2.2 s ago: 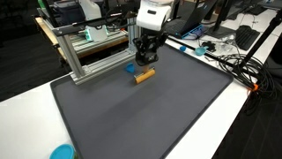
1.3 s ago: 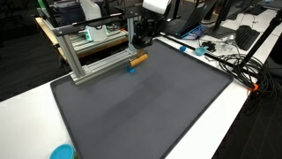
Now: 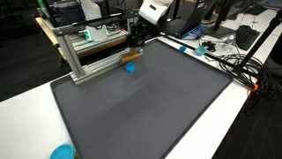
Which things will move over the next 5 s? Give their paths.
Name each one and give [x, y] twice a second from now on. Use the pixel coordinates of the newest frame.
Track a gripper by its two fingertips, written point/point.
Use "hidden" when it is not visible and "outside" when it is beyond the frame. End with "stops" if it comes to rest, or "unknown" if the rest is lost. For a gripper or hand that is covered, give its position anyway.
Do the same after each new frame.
wooden hand roller: [131, 56] [131, 59] [134, 62] [137, 64] [139, 67] [139, 72] [140, 73] [143, 76] [143, 76] [142, 75] [139, 72]
blue play dough: [130, 68] [130, 68] [133, 72] [137, 76] [139, 79] stops
gripper: [133, 41]/[141, 40] [134, 46]/[141, 45] [141, 53]/[149, 52] [140, 44]/[150, 43] [139, 48]/[148, 47] [139, 57]/[148, 56] [141, 58]/[149, 57] [144, 59]/[152, 58] [143, 60]/[152, 59] [142, 60]/[151, 58] [140, 59]/[148, 56]

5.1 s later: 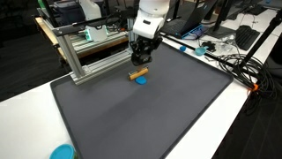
wooden hand roller: [139, 72] [140, 72] [142, 72] [144, 72] [143, 73] [143, 74] [143, 75] [143, 75] [145, 77] [149, 80] [153, 83]
gripper: [138, 59]/[147, 57] [138, 60]/[146, 58] [139, 57]/[148, 55] [142, 54]/[151, 52] [140, 53]/[149, 51] [140, 57]/[149, 55] [140, 58]/[149, 56] [140, 57]/[149, 56] [140, 58]/[150, 57] [143, 63]/[153, 61] [147, 63]/[158, 61]

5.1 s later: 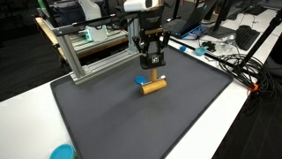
wooden hand roller: [154, 83] [155, 57] [154, 51] [153, 53] [154, 52] [147, 56] [151, 59] [142, 64] [141, 69] [140, 73] [140, 75]
gripper: [148, 61]/[158, 59] [152, 31]/[160, 27] [153, 24]/[159, 21] [152, 25]/[157, 23] [160, 23]/[160, 21] [148, 30]/[148, 27] [154, 33]/[151, 29] [142, 41]/[138, 37] [141, 49]/[138, 44] [139, 53]/[137, 48] [140, 59]/[137, 53]

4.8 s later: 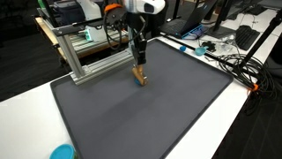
wooden hand roller: [140, 75] [140, 76] [141, 76] [149, 73] [151, 70] [142, 70] [143, 73] [143, 72] [141, 72] [139, 74] [140, 75]
gripper: [140, 56]/[137, 51] [141, 59]/[138, 53] [141, 58]/[139, 53] [150, 57]/[147, 52] [152, 55]/[148, 50] [144, 48]/[140, 43] [142, 57]/[138, 52] [138, 54]/[134, 49] [141, 53]/[138, 48] [135, 58]/[133, 52] [136, 57]/[134, 52]

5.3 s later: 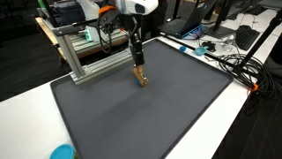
wooden hand roller: [141, 76] [142, 77] [143, 76] [147, 74] [143, 59] [142, 61] [144, 71] [143, 74] [141, 74] stops
gripper: [138, 58]/[135, 52] [139, 60]/[136, 54] [143, 59]/[140, 53] [146, 59]/[144, 53] [142, 36]/[138, 32] [155, 34]/[151, 31] [154, 51]/[151, 47] [153, 54]/[150, 50] [152, 55]/[149, 51] stops

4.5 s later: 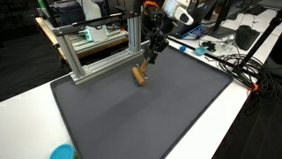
gripper: [152, 57]/[149, 52] [153, 57]/[150, 52] [153, 57]/[150, 52] [151, 58]/[149, 53] [148, 56]/[146, 52] [147, 56]/[144, 52] [147, 57]/[145, 52] [147, 58]/[145, 53] [146, 58]/[145, 53] [146, 58]/[145, 53] [144, 59]/[144, 54]

